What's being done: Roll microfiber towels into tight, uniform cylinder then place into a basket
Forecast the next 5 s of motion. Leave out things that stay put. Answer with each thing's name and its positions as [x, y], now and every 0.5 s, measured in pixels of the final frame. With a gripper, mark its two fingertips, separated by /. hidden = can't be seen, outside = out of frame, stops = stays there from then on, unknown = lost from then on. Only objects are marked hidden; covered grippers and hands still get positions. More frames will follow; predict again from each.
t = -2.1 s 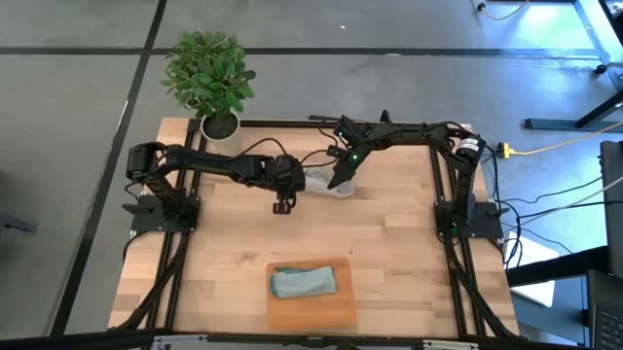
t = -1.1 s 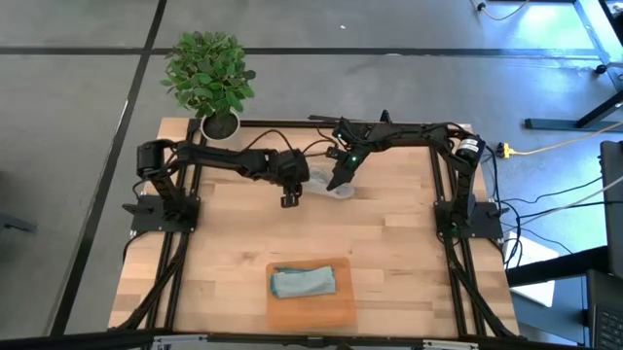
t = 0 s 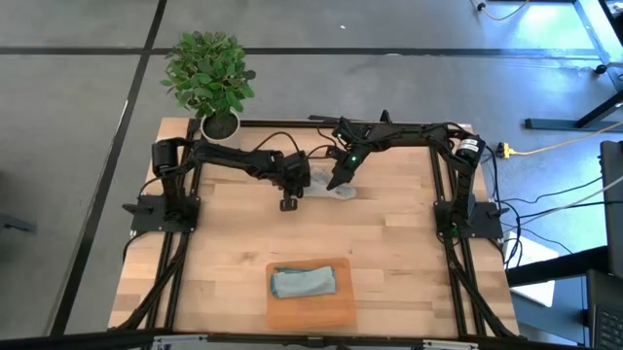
light gray microfiber towel: [327, 185] [320, 199] [318, 207] [318, 212] [319, 209] [320, 209] [318, 213] [315, 225] [315, 229] [317, 228] [321, 223]
robot's left gripper: [301, 190]/[301, 191] [293, 204]/[293, 204] [297, 207]/[297, 207] [293, 215]/[293, 215] [297, 213]/[297, 213] [301, 208]/[301, 208] [295, 220]/[295, 220] [292, 227]/[292, 227] [289, 232]/[289, 232] [292, 231]/[292, 231] [297, 223]/[297, 223]
robot's right gripper: [327, 189]/[328, 189] [331, 203]/[331, 203] [335, 212]/[335, 212] [335, 215]/[336, 215] [338, 211]/[338, 210] [340, 208]/[341, 208] [339, 216]/[339, 216] [336, 222]/[336, 221] [335, 226]/[335, 226] [335, 219]/[335, 219] [336, 213]/[336, 213]

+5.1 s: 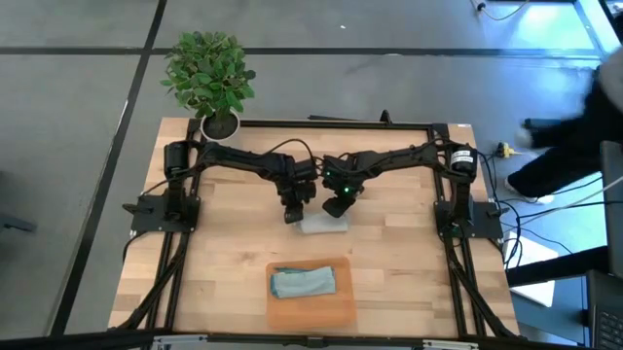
robot's left gripper: [299, 219]/[299, 219] [301, 211]/[301, 211] [298, 206]/[299, 210] [288, 199]/[288, 203] [278, 188]/[279, 193] [263, 191]/[263, 196] [261, 196]/[261, 201] stops

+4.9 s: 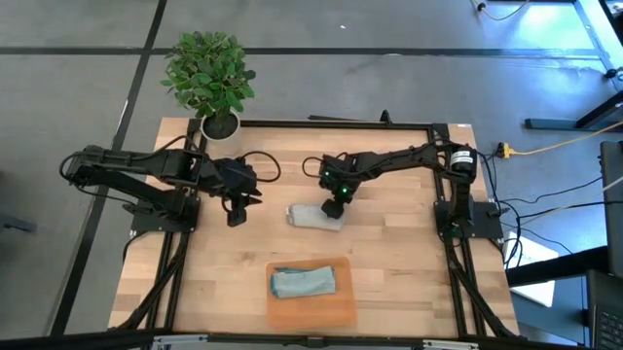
robot's right gripper: [329, 216]/[334, 208] [325, 213]/[335, 202] [324, 202]/[335, 190] [315, 208]/[322, 188] [315, 220]/[318, 197] [315, 222]/[318, 199] [316, 224]/[317, 201] [317, 223]/[319, 201] [316, 223]/[317, 202] [316, 218]/[317, 207] [314, 216]/[314, 212]

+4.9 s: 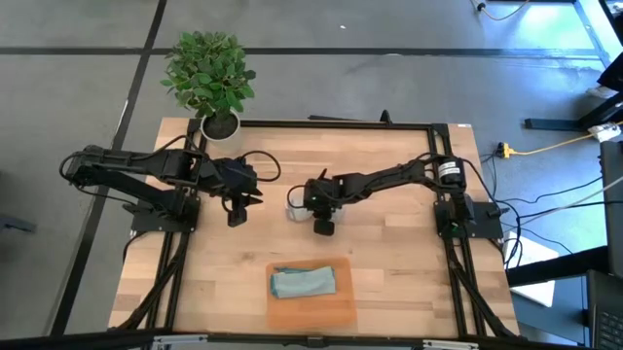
light gray microfiber towel: [314, 208] [308, 218] [310, 260] [311, 296] [309, 308] stops
robot's left gripper: [262, 196]/[262, 201] [261, 196]/[261, 202] [240, 217]/[238, 223] [233, 232]/[230, 238] [235, 233]/[232, 239] [235, 233]/[232, 239] [235, 233]/[232, 239] [237, 234]/[234, 240] [247, 224]/[245, 229] [232, 188]/[232, 188] [208, 165]/[208, 165]
robot's right gripper: [315, 216]/[315, 212] [308, 214]/[309, 210] [308, 261]/[309, 256] [308, 302]/[308, 296] [308, 315]/[308, 310] [308, 316]/[307, 310] [307, 320]/[306, 304] [302, 310]/[303, 298] [297, 257]/[297, 256] [311, 181]/[311, 181] [312, 152]/[312, 151]

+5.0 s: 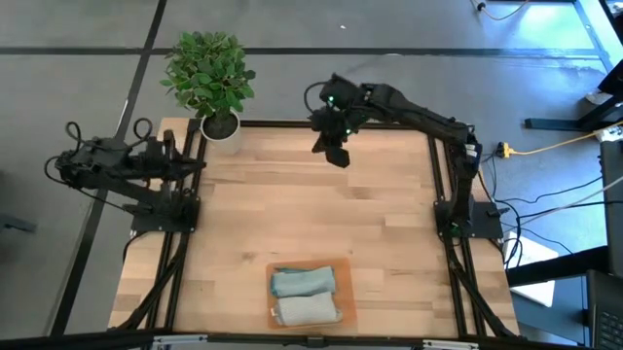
robot's left gripper: [208, 165]/[208, 165] [224, 173]/[224, 173] [231, 173]/[231, 173] [232, 175]/[232, 175] [238, 182]/[238, 182] [246, 194]/[246, 194] [243, 220]/[243, 220] stops
robot's right gripper: [312, 152]/[312, 151] [325, 149]/[325, 149] [350, 149]/[350, 149] [378, 162]/[378, 162] [385, 171]/[385, 171] [383, 179]/[383, 179] [383, 198]/[383, 198] stops

